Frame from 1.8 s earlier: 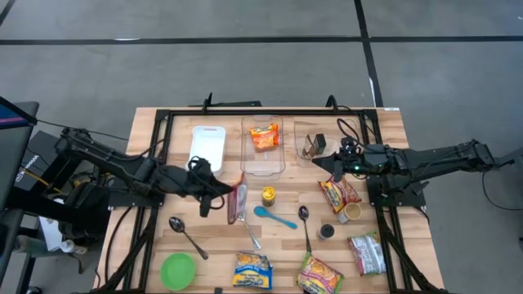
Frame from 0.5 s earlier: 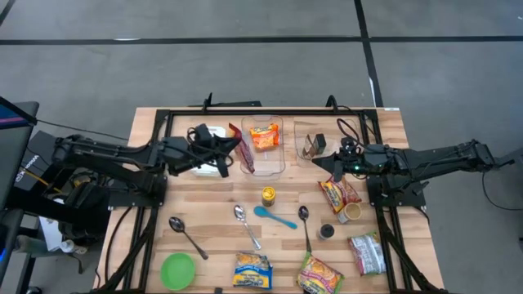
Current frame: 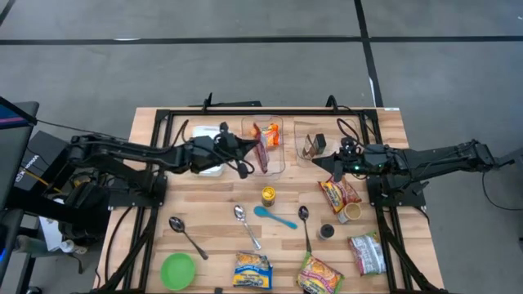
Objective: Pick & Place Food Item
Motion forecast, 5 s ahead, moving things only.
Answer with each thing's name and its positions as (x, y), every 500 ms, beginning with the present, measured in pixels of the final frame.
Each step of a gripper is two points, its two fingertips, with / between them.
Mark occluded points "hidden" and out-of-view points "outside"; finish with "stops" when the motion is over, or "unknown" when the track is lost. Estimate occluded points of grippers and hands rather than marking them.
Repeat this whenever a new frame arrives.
red ramen packet: (260, 149) (261, 148) (258, 149) (256, 151) (254, 153) (257, 154) (263, 159) stops
robot's left gripper: (259, 141)/(259, 141) (259, 142)/(259, 142) (254, 141)/(254, 141) (249, 140)/(249, 140) (254, 151)/(254, 151) (255, 156)/(256, 159) (261, 155)/(263, 164) (258, 148)/(261, 156) (246, 144)/(246, 149) (234, 170)/(233, 172) (225, 183)/(225, 183)

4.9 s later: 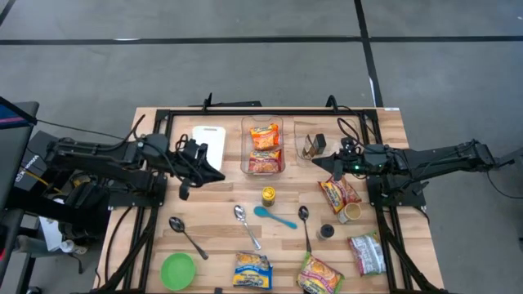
robot's left gripper: (226, 178)/(226, 178) (233, 197)/(233, 197) (242, 215)/(242, 215) (243, 217)/(243, 217) (249, 215)/(249, 215) (244, 209)/(244, 209) (244, 210)/(244, 210) (243, 212)/(243, 212) (237, 224)/(237, 224) stops
robot's right gripper: (312, 161)/(312, 161) (312, 162)/(312, 162) (312, 162)/(312, 162) (312, 162)/(312, 162) (312, 162)/(312, 162) (312, 166)/(312, 166) (322, 174)/(322, 174) (345, 191)/(345, 191) (354, 205)/(354, 205) (356, 211)/(356, 211) (360, 211)/(360, 211)

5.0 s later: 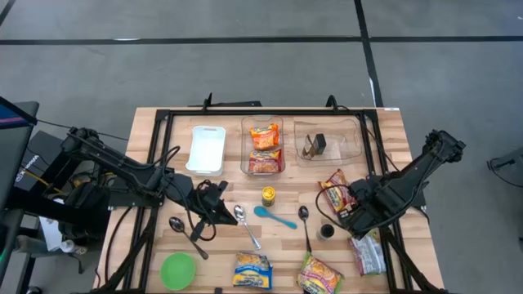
robot's right gripper: (360, 211)/(360, 211) (360, 209)/(360, 209) (356, 212)/(360, 210) (350, 212)/(367, 206) (344, 211)/(362, 205) (342, 212)/(360, 207) (343, 216)/(361, 209) stops

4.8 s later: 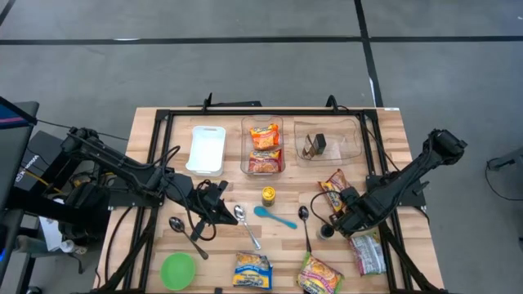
spice jar with tan lid: (342, 216) (340, 199) (339, 182) (338, 162) (338, 139) (340, 123) (339, 122) (337, 125) (334, 130) (337, 134) (341, 139)
robot's right gripper: (343, 219)/(357, 213) (343, 218)/(356, 211) (335, 198)/(349, 190) (323, 167)/(336, 160) (327, 140)/(342, 135) (336, 124)/(351, 123) (331, 125)/(345, 122) (331, 123)/(347, 121) (326, 130)/(341, 128) (328, 127)/(343, 125) (335, 138)/(349, 136)

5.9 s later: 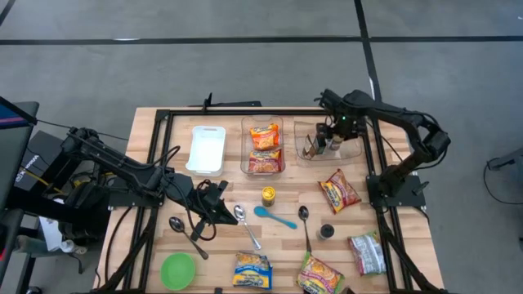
robot's right gripper: (329, 140)/(343, 141) (326, 141)/(340, 141) (324, 142)/(340, 141) (324, 143)/(339, 141) (323, 144)/(338, 141) (325, 136)/(340, 134) (328, 132)/(342, 131) (325, 150)/(336, 148) (322, 181)/(332, 175) (327, 212)/(338, 205) (324, 225)/(339, 222)

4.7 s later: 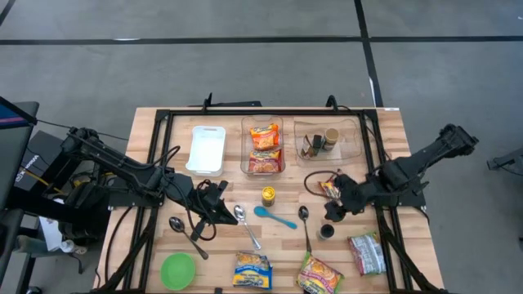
robot's right gripper: (326, 218)/(339, 212) (321, 226)/(338, 221) (323, 230)/(338, 219) (323, 233)/(338, 222) (320, 231)/(335, 220) (322, 231)/(337, 220) (320, 235)/(335, 225) (318, 237)/(332, 227) (317, 238)/(331, 229) (317, 236)/(331, 229) (320, 234)/(329, 230)

